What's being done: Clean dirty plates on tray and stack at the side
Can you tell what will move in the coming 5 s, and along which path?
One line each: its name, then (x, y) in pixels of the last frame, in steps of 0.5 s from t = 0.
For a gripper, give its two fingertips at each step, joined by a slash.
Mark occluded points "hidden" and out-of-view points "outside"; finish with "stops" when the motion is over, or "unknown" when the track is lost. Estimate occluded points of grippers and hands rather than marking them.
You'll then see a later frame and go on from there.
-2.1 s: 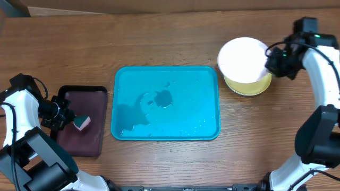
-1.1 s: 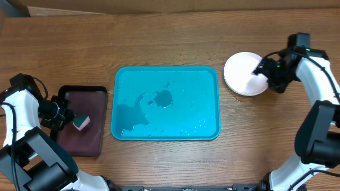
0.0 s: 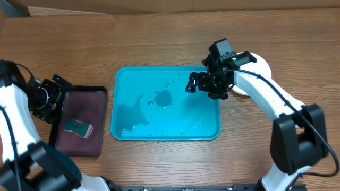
robot's left gripper: (63, 113)/(75, 88) (75, 116)/(93, 94) (91, 124)/(109, 105) stops
robot's right gripper: (187, 91)/(208, 95) (201, 102)/(229, 103) (201, 120)/(230, 117) (201, 120)/(230, 117) (203, 121)/(232, 118) (210, 104)/(237, 103) (228, 114)/(249, 112) (235, 112)/(256, 108) (239, 110)/(260, 105) (249, 107)/(272, 107) (249, 107)/(275, 107)

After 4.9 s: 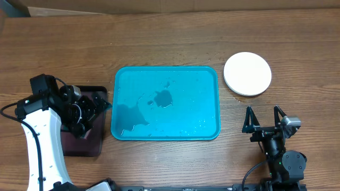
robot's left gripper: (93, 125)/(110, 106) (93, 125)/(110, 106) (93, 125)/(110, 106) (93, 125)/(110, 106) (93, 125)/(110, 106) (92, 117)/(113, 106) (95, 118)/(120, 116) (94, 109)/(122, 113) (96, 112)/(124, 113) (91, 113)/(119, 111) (90, 113)/(118, 111)

